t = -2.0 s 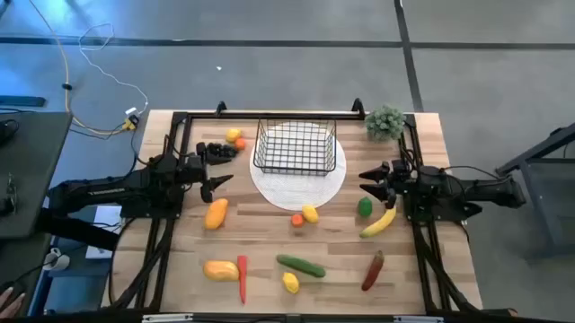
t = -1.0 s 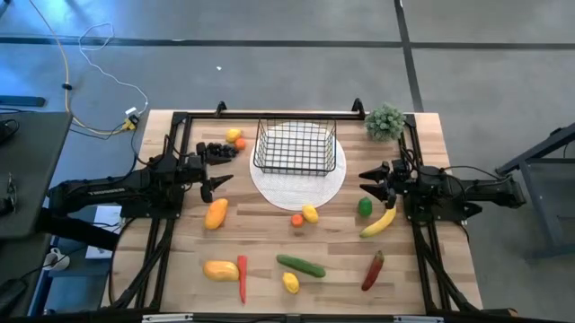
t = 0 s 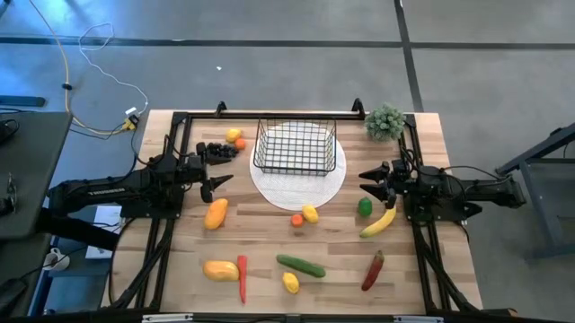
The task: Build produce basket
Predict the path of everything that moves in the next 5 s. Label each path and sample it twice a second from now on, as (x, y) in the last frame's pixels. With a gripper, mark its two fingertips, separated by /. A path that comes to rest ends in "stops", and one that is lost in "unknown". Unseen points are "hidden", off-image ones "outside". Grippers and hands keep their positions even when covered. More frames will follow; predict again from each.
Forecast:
orange mango: (216, 214) (216, 214) (216, 214) (216, 214) (216, 214) (216, 214) (216, 214) (216, 214) (215, 214) (214, 213) (222, 203)
robot's left gripper: (232, 162)/(234, 176) (232, 162)/(234, 176) (232, 162)/(234, 176) (231, 160)/(233, 172) (221, 168)/(225, 179) (212, 187)/(219, 196) (208, 197)/(219, 206) (208, 202)/(221, 213) (211, 203)/(226, 215) (214, 205)/(223, 214) (230, 195)/(235, 205)

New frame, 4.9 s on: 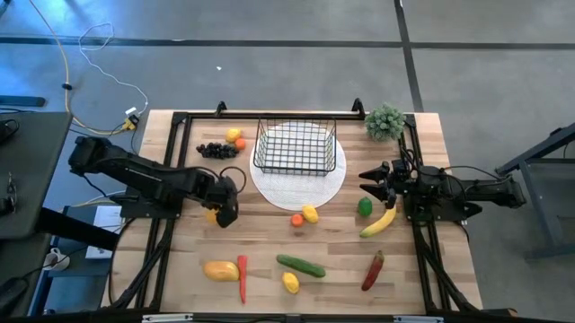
orange mango: (217, 212) (243, 169) (263, 140) (273, 133) (276, 142) (278, 145) stops
robot's left gripper: (225, 200)/(231, 210) (253, 163)/(259, 175) (263, 121)/(272, 129) (272, 126)/(282, 132) (274, 135)/(284, 140) (275, 137)/(286, 142) (275, 136)/(287, 142) (279, 138)/(290, 144) (276, 128)/(286, 135) (248, 133)/(260, 141) (243, 139)/(254, 147)
robot's right gripper: (359, 185)/(358, 176) (359, 185)/(359, 176) (359, 185)/(358, 176) (359, 184)/(359, 175) (359, 184)/(359, 175) (359, 184)/(359, 175) (359, 183)/(359, 176) (363, 176)/(360, 172) (372, 162)/(368, 159) (361, 172)/(364, 173) (359, 193)/(370, 195)

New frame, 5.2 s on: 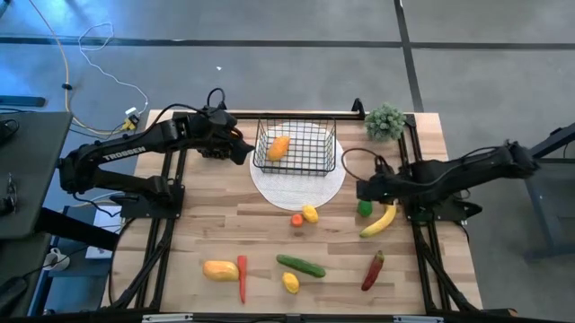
green lime: (365, 207) (365, 207) (364, 207) hidden (322, 133) (321, 128) (319, 134) (315, 142) stops
robot's left gripper: (243, 138)/(254, 148) (243, 139)/(254, 148) (243, 137)/(253, 147) (240, 133)/(252, 144) (230, 130)/(243, 140) (215, 121)/(231, 129) (214, 121)/(229, 129) (217, 125)/(231, 133) (216, 125)/(228, 135) (221, 127)/(232, 137) (225, 130)/(236, 139)
robot's right gripper: (358, 198)/(370, 200) (359, 205)/(372, 207) (358, 209)/(365, 209) (335, 187)/(341, 186) (319, 141)/(324, 138) (318, 133)/(323, 130) (317, 136)/(325, 131) (317, 136)/(326, 130) (312, 120)/(321, 114) (312, 115)/(322, 111) (313, 114)/(323, 110)

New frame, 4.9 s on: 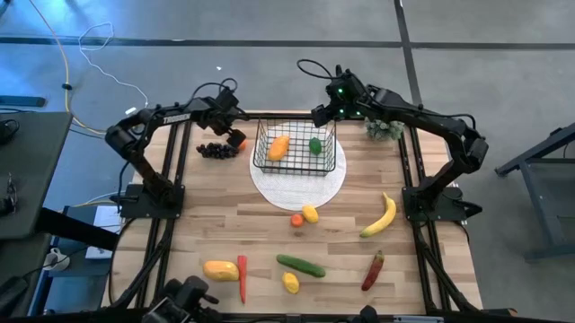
yellow lemon: hidden (234, 135) hidden (238, 107) (261, 97) (287, 111) (294, 124) (301, 136) (304, 150) (307, 156) (308, 155)
robot's left gripper: (224, 129)/(235, 139) (226, 132)/(235, 140) (228, 133)/(232, 137) (230, 110)/(235, 115) (258, 102)/(263, 106) (284, 113)/(290, 118) (294, 127)/(299, 133) (295, 136)/(300, 141) (295, 136)/(302, 144) (293, 129)/(302, 137) (276, 124)/(285, 134)
robot's right gripper: (313, 114)/(323, 110) (313, 114)/(324, 110) (313, 114)/(324, 110) (313, 114)/(324, 110) (319, 106)/(331, 103) (323, 102)/(335, 99) (325, 105)/(337, 101) (330, 107)/(342, 103) (334, 112)/(346, 107) (344, 120)/(355, 114) (356, 153)/(368, 147)

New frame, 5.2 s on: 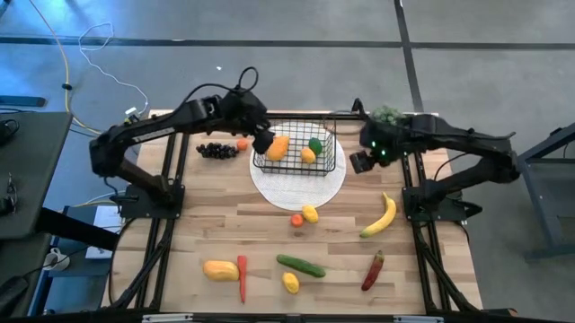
dark red sweet potato: (373, 271) (373, 271) (373, 271) (373, 271) (373, 271) (374, 272) hidden hidden hidden (305, 145) (303, 151)
robot's left gripper: (265, 122)/(273, 134) (257, 124)/(264, 138) (256, 127)/(263, 142) (256, 127)/(263, 142) (256, 127)/(263, 142) (256, 127)/(263, 142) (251, 130)/(257, 146) (249, 130)/(255, 144) (242, 132)/(249, 145) (241, 135)/(251, 146) (242, 138)/(252, 147)
robot's right gripper: (358, 166)/(371, 162) (356, 207)/(370, 209) (360, 247)/(375, 250) (364, 266)/(380, 267) (365, 270)/(380, 272) (372, 274)/(378, 274) (355, 268)/(357, 269) (327, 232)/(329, 232) (313, 181)/(314, 181) (308, 147)/(309, 146) (306, 153)/(306, 152)

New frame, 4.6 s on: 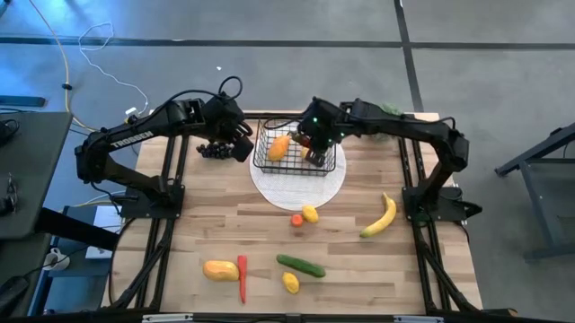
dark red sweet potato: (305, 143) (303, 153) (303, 160) (304, 166) stops
robot's left gripper: (241, 135)/(251, 145) (242, 140)/(253, 149) (245, 148)/(255, 157) (247, 158)/(256, 169) (248, 170)/(256, 181) (245, 192)/(252, 206) (266, 209)/(267, 226) (284, 220)/(283, 237) (296, 238)/(293, 255) (295, 251)/(290, 266) (291, 254)/(287, 268)
robot's right gripper: (309, 146)/(309, 144) (306, 156)/(306, 154) (309, 164)/(309, 161) (309, 165)/(310, 157) (310, 161)/(313, 153) (312, 155)/(317, 148) (322, 153)/(330, 149) (328, 161)/(337, 156) (331, 164)/(339, 159) stops

